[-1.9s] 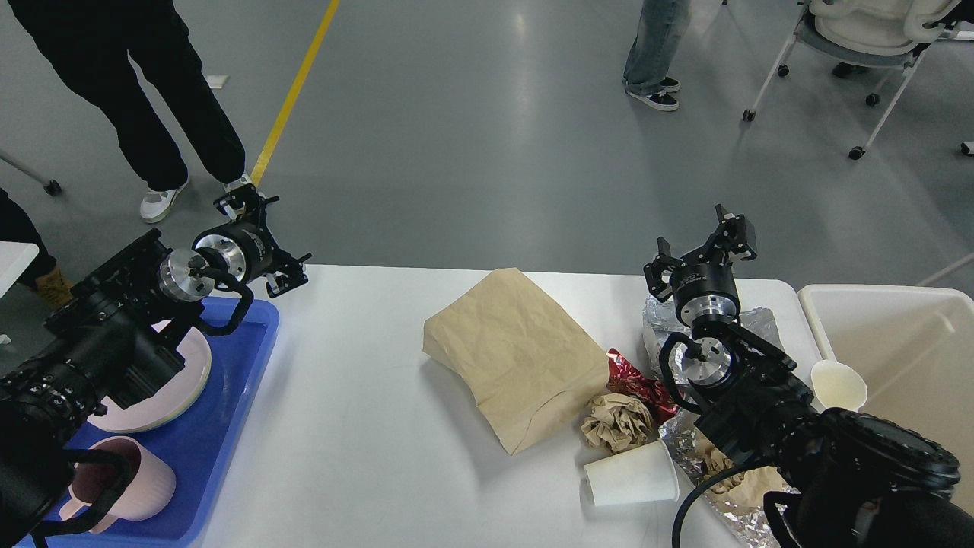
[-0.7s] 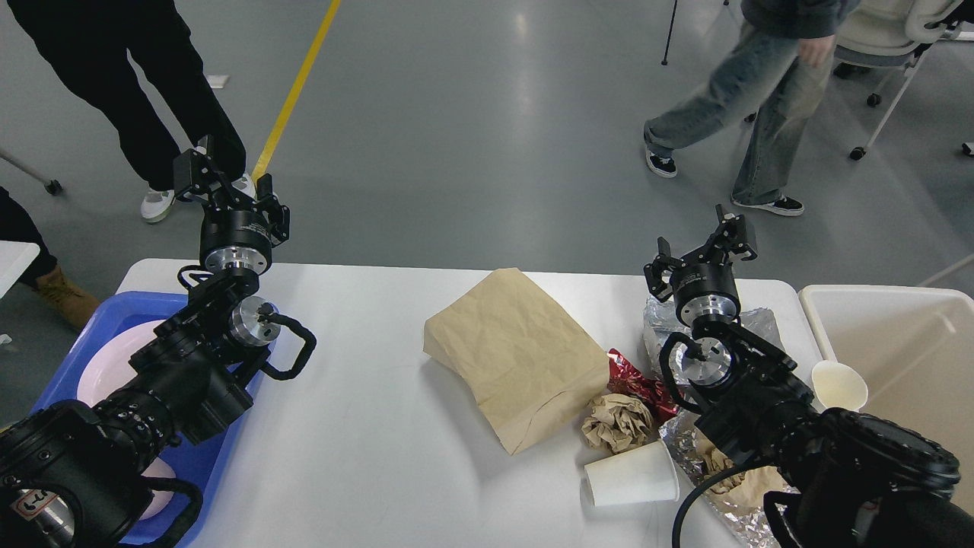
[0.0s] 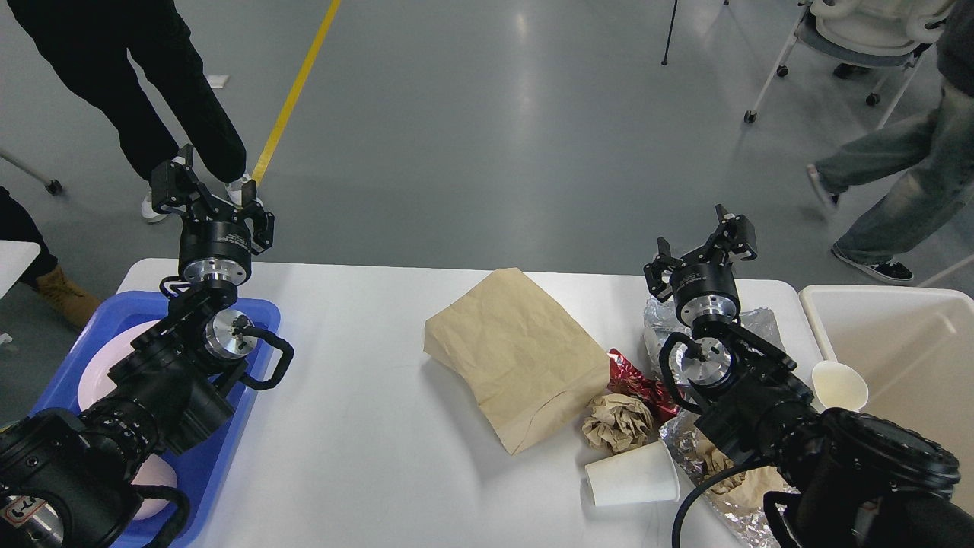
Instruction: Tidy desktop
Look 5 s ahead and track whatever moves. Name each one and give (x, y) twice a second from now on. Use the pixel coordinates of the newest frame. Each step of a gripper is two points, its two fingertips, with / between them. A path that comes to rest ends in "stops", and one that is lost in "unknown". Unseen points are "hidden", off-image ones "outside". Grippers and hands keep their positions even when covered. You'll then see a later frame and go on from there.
robot's left gripper: (189, 149)/(246, 182) (182, 160)/(239, 193) (168, 174)/(229, 205) (174, 195)/(239, 224) (174, 195)/(239, 225) (143, 201)/(213, 222) stops
robot's right gripper: (721, 209)/(668, 238) (721, 209)/(668, 239) (721, 208)/(668, 238) (721, 208)/(668, 238) (721, 209)/(669, 239) (722, 209)/(669, 239) (721, 209)/(669, 238) (717, 130)/(661, 165) outside/(670, 27) (561, 50)/(579, 107) (586, 55)/(628, 96)

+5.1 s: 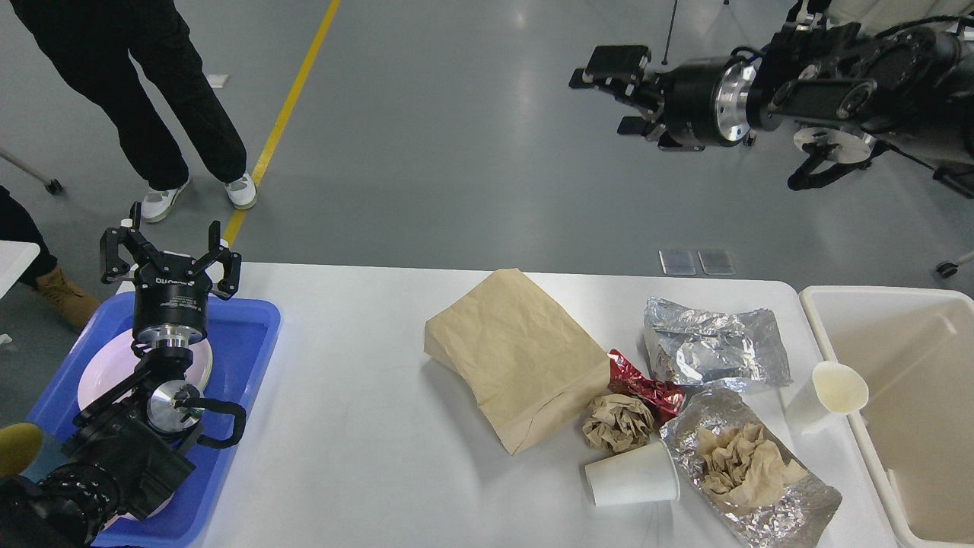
robot's right gripper: (565, 83)/(610, 124) (546, 210)/(602, 247) (599, 328)/(671, 350) (617, 287)/(690, 313) (610, 278)/(683, 306) (615, 273)/(686, 303) (605, 282)/(677, 306) (549, 333)/(622, 357) (562, 325)/(629, 356) (609, 333)/(665, 373) (565, 359)/(613, 399)

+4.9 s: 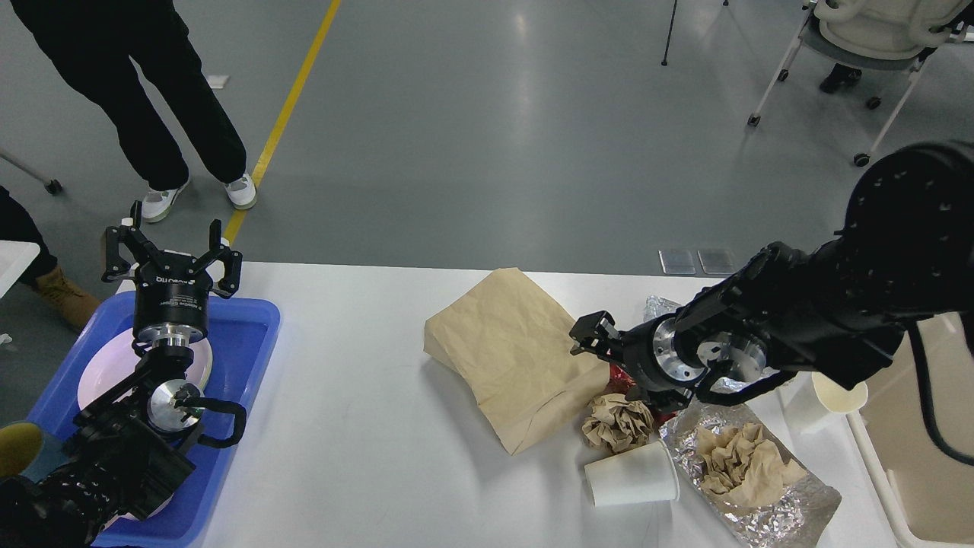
brown paper bag: (516, 358) (516, 358) (513, 354) (509, 349) (502, 330) (480, 323) (576, 229) (807, 156) hidden hidden hidden
white paper cup: (632, 476) (632, 476) (632, 476) (638, 492) (643, 510) (646, 532) (647, 545) (646, 531) stops
robot's right gripper: (571, 350)/(621, 391) (551, 347)/(593, 390) (521, 372)/(544, 397) (536, 376)/(536, 376) (525, 356)/(525, 356) (516, 312)/(516, 312) (622, 244)/(622, 244) (874, 134)/(874, 134) outside outside outside

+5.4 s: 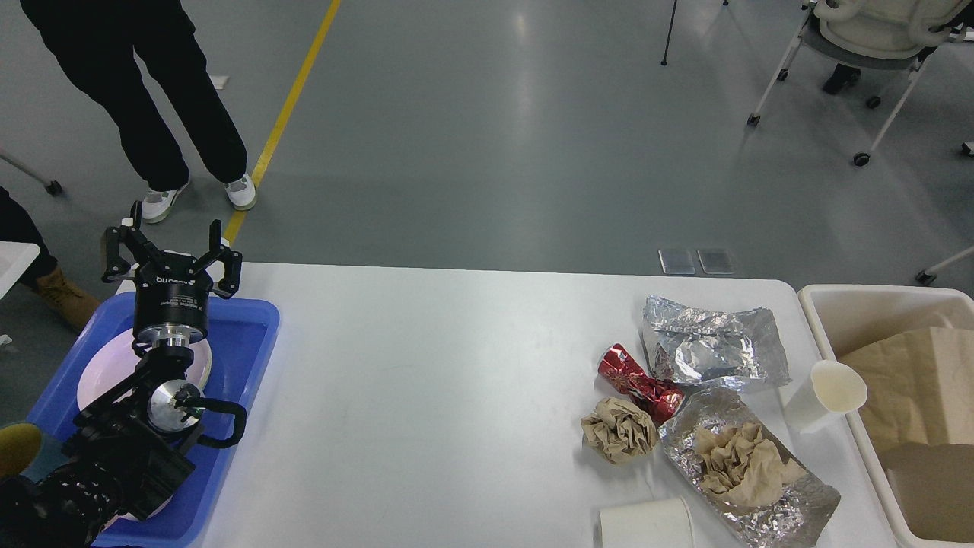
robot's right gripper: outside outside outside (815, 55)/(867, 95) (599, 221)/(674, 235) (709, 265)/(789, 277) (828, 303)/(891, 346) (854, 362)/(917, 406) (846, 386)/(901, 427) (843, 419)/(843, 419) (841, 411)/(841, 411)

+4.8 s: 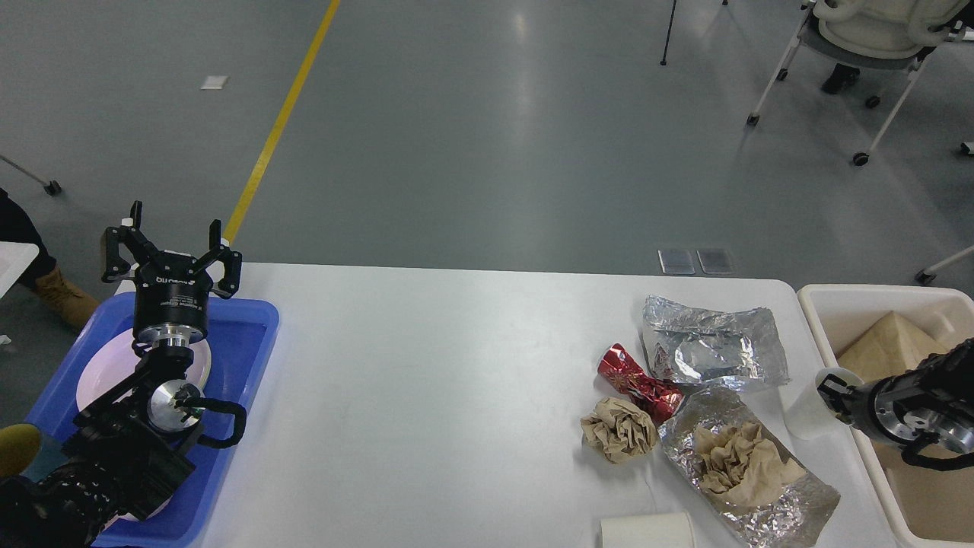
white paper cup: (823, 402) (835, 354) (726, 284) (568, 258) (759, 202) hidden hidden hidden hidden hidden hidden
robot's right gripper: (840, 414)/(840, 414) (857, 363)/(857, 363) (773, 189)/(773, 189) (577, 261)/(577, 261) (800, 211)/(800, 211) outside outside outside outside (943, 112)/outside (690, 137)/(752, 165)

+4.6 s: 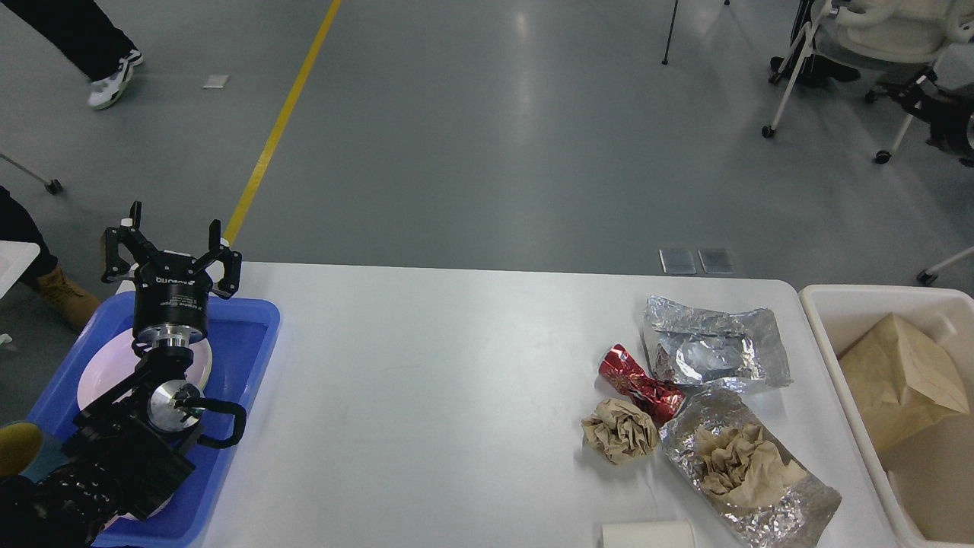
foil tray: (749, 469) (749, 469) (749, 469) (749, 469) (749, 469) (749, 469) (749, 469) (748, 473) (748, 480) (735, 380) (630, 276)
crumpled brown napkin: (746, 464) (746, 464) (746, 464) (746, 464) (746, 464) (746, 464) (746, 464) (745, 470) (744, 481) (737, 370) (623, 266)
crushed red can: (642, 385) (642, 385) (642, 385) (642, 385) (642, 385) (642, 385) (642, 385) (642, 385) (642, 385) (622, 367) (607, 354)
robot's right gripper: (886, 86)/(935, 131) (639, 212)/(706, 234) (593, 303)/(665, 317) (632, 356)/(699, 374) (727, 376)/(789, 398) (802, 437)/(868, 478) (793, 500)/(850, 544) (801, 529)/(801, 529) (804, 529)/(804, 529) (806, 429)/(806, 429) (707, 268)/(707, 268)

